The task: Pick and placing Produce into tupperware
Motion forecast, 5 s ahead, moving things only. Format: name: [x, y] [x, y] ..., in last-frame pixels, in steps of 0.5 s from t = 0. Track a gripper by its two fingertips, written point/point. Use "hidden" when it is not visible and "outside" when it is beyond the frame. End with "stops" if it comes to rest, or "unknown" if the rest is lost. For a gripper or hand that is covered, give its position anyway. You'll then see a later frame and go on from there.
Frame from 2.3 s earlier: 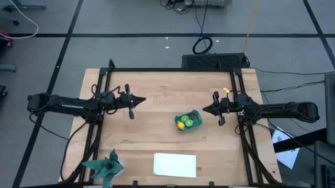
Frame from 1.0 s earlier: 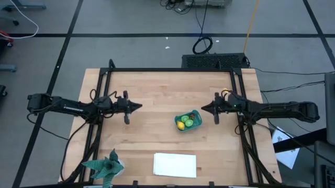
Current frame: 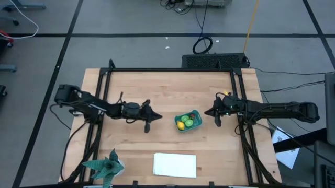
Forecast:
robot's left gripper: [162, 117]/[162, 117] [165, 122]/[165, 122] [169, 126]/[169, 126] [169, 127]/[169, 127] [169, 127]/[169, 127] [168, 127]/[168, 127] [168, 127]/[168, 127] [168, 127]/[168, 127] [168, 127]/[168, 127] [165, 124]/[165, 124] [159, 116]/[159, 116]
robot's right gripper: [204, 112]/[204, 112] [204, 114]/[204, 114] [203, 114]/[203, 114] [201, 113]/[201, 113] [199, 117]/[199, 117] [198, 123]/[198, 123] [196, 126]/[196, 126] [195, 127]/[195, 127] [195, 127]/[195, 127] [197, 126]/[197, 126] [203, 123]/[203, 123]

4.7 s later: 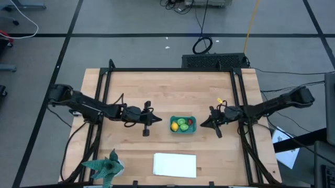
robot's left gripper: [162, 121]/[162, 121] [154, 112]/[154, 112] [138, 110]/[138, 110] [134, 110]/[134, 110] [131, 109]/[131, 109] [130, 110]/[130, 110] [130, 117]/[130, 117] [132, 111]/[132, 111] stops
robot's right gripper: [200, 125]/[200, 125] [204, 121]/[204, 121] [207, 119]/[207, 119] [211, 118]/[211, 118] [211, 116]/[211, 116] [211, 116]/[211, 116] [211, 119]/[211, 119] [211, 117]/[211, 117] stops

